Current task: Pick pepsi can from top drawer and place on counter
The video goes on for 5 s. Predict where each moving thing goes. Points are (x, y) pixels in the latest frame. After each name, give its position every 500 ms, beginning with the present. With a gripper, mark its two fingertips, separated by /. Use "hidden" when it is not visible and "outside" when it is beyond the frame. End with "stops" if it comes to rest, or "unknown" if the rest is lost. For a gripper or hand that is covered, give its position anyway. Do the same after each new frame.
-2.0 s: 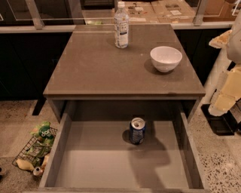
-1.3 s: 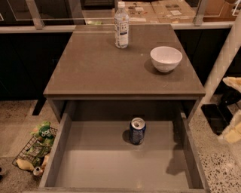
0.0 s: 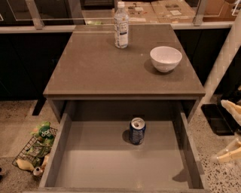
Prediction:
robot gripper: (221, 102)/(212, 159) (204, 104)/(194, 158) (186, 106)/(176, 157) (170, 108)/(159, 155) (157, 109)/(143, 152) (150, 111)/(136, 151) (144, 113)/(131, 146) (138, 116)/(130, 134) (136, 118)/(130, 134) (136, 119)/(130, 135) (139, 119)/(133, 136)

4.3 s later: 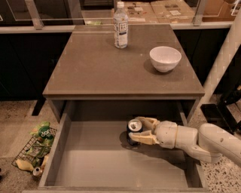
blue pepsi can: (134, 132) (137, 133) (144, 129) (151, 122) (148, 117) (139, 109) (122, 96) (100, 76) (101, 74) (100, 66) (99, 58)
robot gripper: (135, 118)/(129, 135) (138, 119)/(132, 136) (145, 114)/(138, 132) (152, 105)/(145, 126) (149, 98)/(142, 120) (138, 88)/(131, 112) (121, 74)/(112, 98) (99, 54)/(88, 74) (101, 52)/(89, 71) (101, 46)/(89, 62) (100, 40)/(89, 53)

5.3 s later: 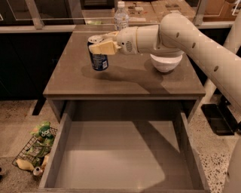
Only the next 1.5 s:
blue pepsi can: (98, 53) (90, 56) (87, 57) (86, 57)
robot gripper: (100, 36)/(89, 47) (92, 39)/(82, 50) (89, 41)/(78, 52) (88, 41)/(77, 52)

